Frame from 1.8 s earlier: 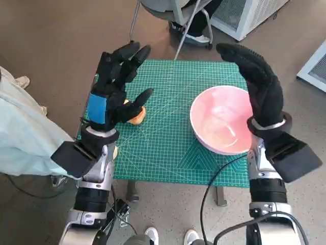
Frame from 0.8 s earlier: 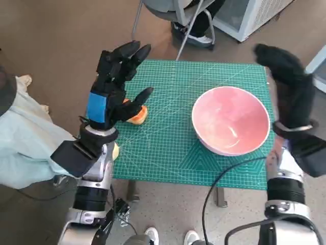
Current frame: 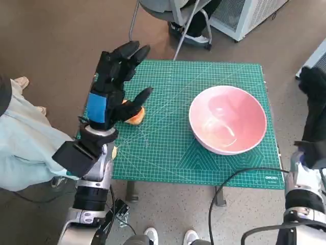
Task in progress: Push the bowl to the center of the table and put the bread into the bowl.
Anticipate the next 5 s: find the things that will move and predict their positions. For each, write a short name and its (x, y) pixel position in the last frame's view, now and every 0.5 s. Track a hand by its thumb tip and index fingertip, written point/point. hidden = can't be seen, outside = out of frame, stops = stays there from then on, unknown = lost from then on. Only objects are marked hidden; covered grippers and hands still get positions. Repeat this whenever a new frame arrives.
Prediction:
pink bowl: (228, 120) (228, 120) (228, 120) (215, 119) (199, 117) (189, 116) stops
left robot hand: (151, 89)/(148, 47) (149, 88)/(147, 46) (146, 90)/(143, 48) (139, 92)/(134, 50) (133, 95)/(127, 55) (129, 98)/(122, 58) (118, 96)/(110, 54) (112, 91)/(108, 49) (118, 91)/(123, 52) (122, 98)/(133, 64) (121, 106)/(135, 77)
right robot hand: (325, 82)/(304, 69) (314, 95)/(293, 85) (298, 97)/(276, 90) (284, 96)/(261, 89) (267, 85)/(244, 81) (254, 79)/(233, 77) (259, 63)/(236, 59) (265, 51)/(229, 41) (269, 59)/(210, 39) (269, 74)/(206, 49) (269, 79)/(206, 52)

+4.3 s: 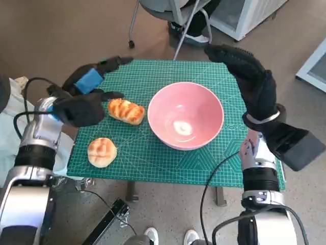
oblong bread roll: (127, 110) (127, 110) (127, 110) (127, 110) (127, 110) (126, 102) (133, 71) (168, 58) (188, 97) (184, 118) (189, 120)
left robot hand: (123, 95)/(132, 59) (122, 103)/(134, 72) (120, 110)/(136, 85) (119, 118)/(139, 97) (120, 120)/(140, 103) (119, 112)/(138, 95) (128, 84)/(144, 56) (164, 72)/(182, 43) (179, 106)/(203, 84) (173, 119)/(200, 95) (164, 119)/(191, 85)
right robot hand: (269, 72)/(206, 48) (269, 77)/(206, 51) (269, 82)/(206, 53) (268, 87)/(206, 56) (269, 88)/(208, 57) (269, 89)/(208, 58) (269, 88)/(208, 57) (270, 87)/(209, 57) (273, 87)/(212, 57) (275, 89)/(215, 59) (275, 89)/(216, 59)

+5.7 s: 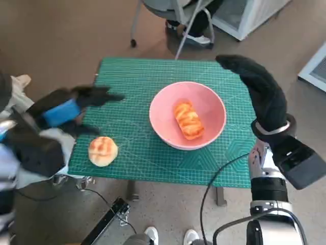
round bread bun: (103, 152) (103, 152) (103, 152) (103, 152) (103, 136) (108, 107) (134, 80) (168, 95) (174, 115) (177, 131) (175, 129)
left robot hand: (99, 133)/(123, 97) (87, 151)/(110, 117) (92, 158)/(114, 128) (96, 163)/(119, 136) (97, 148)/(119, 123) (104, 122)/(121, 95) (131, 97)/(149, 67) (161, 109)/(187, 82) (172, 99)/(190, 67) (183, 85)/(190, 46) (182, 80)/(180, 29)
right robot hand: (276, 89)/(217, 58) (271, 90)/(211, 60) (272, 89)/(211, 59) (274, 89)/(212, 60) (276, 90)/(214, 59) (278, 89)/(215, 58) (278, 89)/(216, 58) (281, 90)/(218, 58) (293, 87)/(230, 53) (306, 82)/(243, 45) (311, 71)/(248, 29)

